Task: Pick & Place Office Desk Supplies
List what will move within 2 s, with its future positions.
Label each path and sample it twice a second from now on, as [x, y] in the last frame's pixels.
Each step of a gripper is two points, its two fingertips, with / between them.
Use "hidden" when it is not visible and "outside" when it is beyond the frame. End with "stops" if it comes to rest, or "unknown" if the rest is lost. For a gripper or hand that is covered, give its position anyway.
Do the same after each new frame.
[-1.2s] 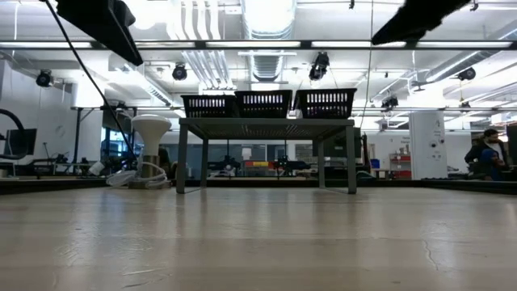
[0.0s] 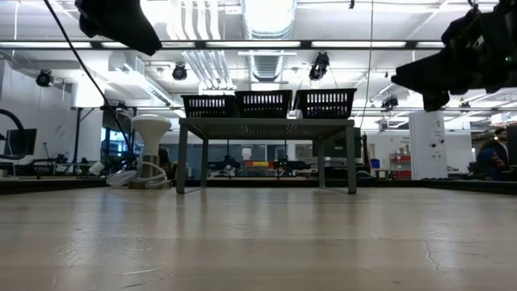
robot's left gripper: [155, 54]/[162, 49] [123, 42]/[128, 32] [128, 27]/[120, 7] [125, 50]/[119, 34] [130, 78]/[128, 68]
robot's right gripper: [396, 72]/[392, 79] [397, 91]/[394, 97] [399, 101]/[396, 107] [399, 104]/[396, 109] [400, 106]/[396, 111]

